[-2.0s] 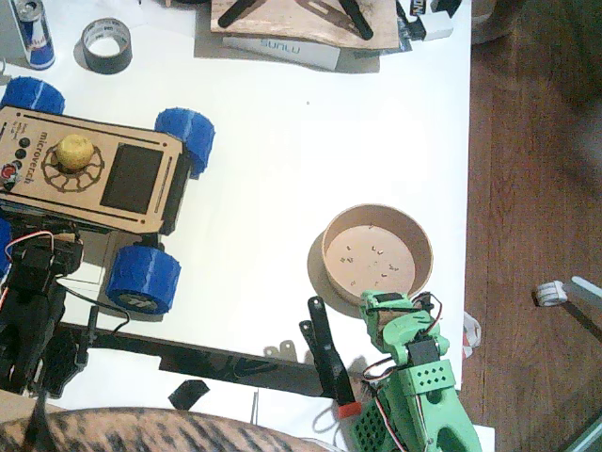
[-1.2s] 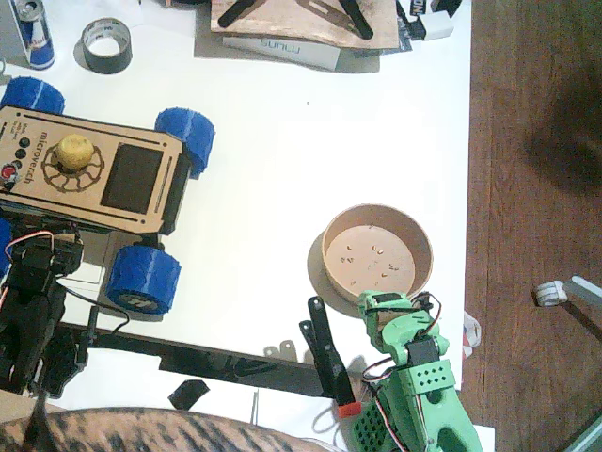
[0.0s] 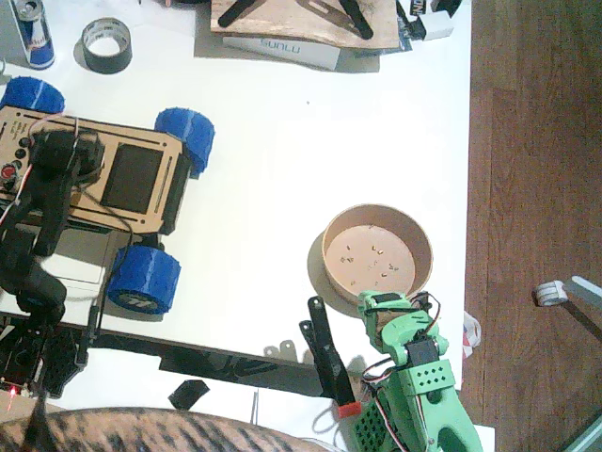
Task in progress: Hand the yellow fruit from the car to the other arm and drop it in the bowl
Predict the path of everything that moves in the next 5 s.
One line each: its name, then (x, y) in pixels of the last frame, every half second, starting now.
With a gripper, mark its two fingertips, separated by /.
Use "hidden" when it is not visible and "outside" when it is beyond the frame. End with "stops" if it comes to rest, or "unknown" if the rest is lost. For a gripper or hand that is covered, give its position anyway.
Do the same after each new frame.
yellow fruit: hidden hidden (74, 152) (74, 152) (74, 152) (74, 152) (74, 153) (74, 154) (76, 144) (57, 179) (82, 217)
left gripper: (87, 165)/(84, 173) (90, 141)/(83, 167) (88, 128)/(78, 161) (84, 129)/(75, 162) (79, 129)/(72, 164) (74, 130)/(70, 165) (75, 134)/(70, 166) (76, 138)/(70, 167) (77, 129)/(71, 158) (54, 164)/(50, 193) (81, 202)/(72, 230)
right gripper: (362, 301)/(366, 309) (365, 300)/(369, 308) (365, 300)/(369, 308) (365, 300)/(369, 308) (365, 300)/(369, 308) (365, 300)/(369, 308) (365, 300)/(369, 308) (365, 300)/(369, 308) (365, 300)/(369, 308) (364, 300)/(368, 308) (345, 290)/(350, 298)

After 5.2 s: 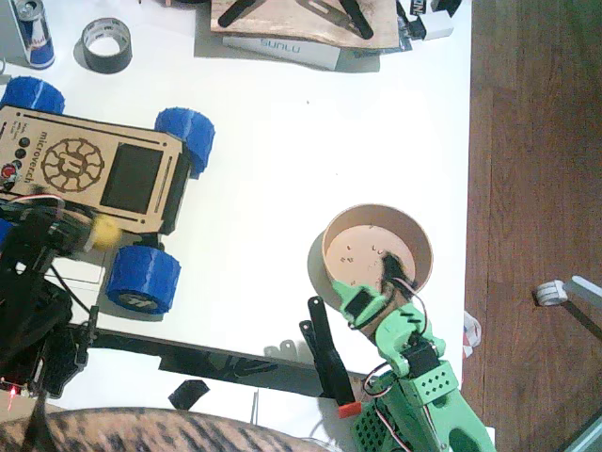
yellow fruit: (103, 233) (169, 282) (201, 300) (220, 311) (220, 311) (219, 312) (218, 313) (217, 314) (217, 314) (219, 312) (222, 310)
left gripper: (105, 218)/(91, 245) (171, 266)/(156, 293) (204, 283)/(187, 308) (224, 293)/(206, 317) (223, 293)/(206, 318) (223, 294)/(205, 319) (222, 295)/(204, 319) (221, 295)/(204, 320) (222, 295)/(204, 320) (226, 291)/(205, 319) (233, 283)/(207, 319)
right gripper: (333, 282)/(339, 291) (309, 274)/(313, 283) (277, 298)/(282, 300) (248, 324)/(263, 312) (231, 334)/(263, 313) (221, 320)/(258, 307) (206, 309)/(244, 300) (196, 306)/(235, 303) (192, 309)/(230, 309) (195, 310)/(229, 310) (201, 308)/(229, 309)

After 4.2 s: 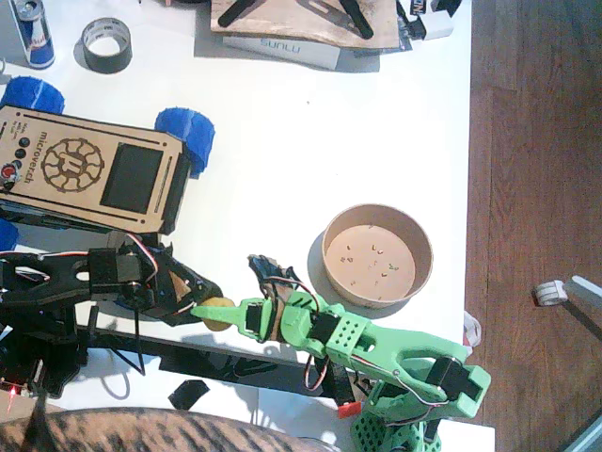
yellow fruit: (217, 314) (220, 311) (223, 309) (226, 304) (289, 240) (354, 238) (384, 250) (393, 245) (370, 238) (352, 233) (352, 233)
left gripper: (222, 295)/(204, 319) (229, 288)/(206, 319) (235, 281)/(208, 319) (242, 274)/(212, 318) (242, 266)/(215, 311) (146, 226)/(133, 256) (113, 231)/(104, 242) (92, 259)/(88, 267) stops
right gripper: (191, 312)/(229, 311) (197, 310)/(229, 309) (203, 308)/(229, 308) (209, 303)/(230, 305) (275, 233)/(291, 243) (351, 225)/(356, 248) (385, 235)/(384, 263) (394, 230)/(391, 259) (389, 237)/(389, 265) (383, 250)/(385, 273) (371, 281)/(375, 291)

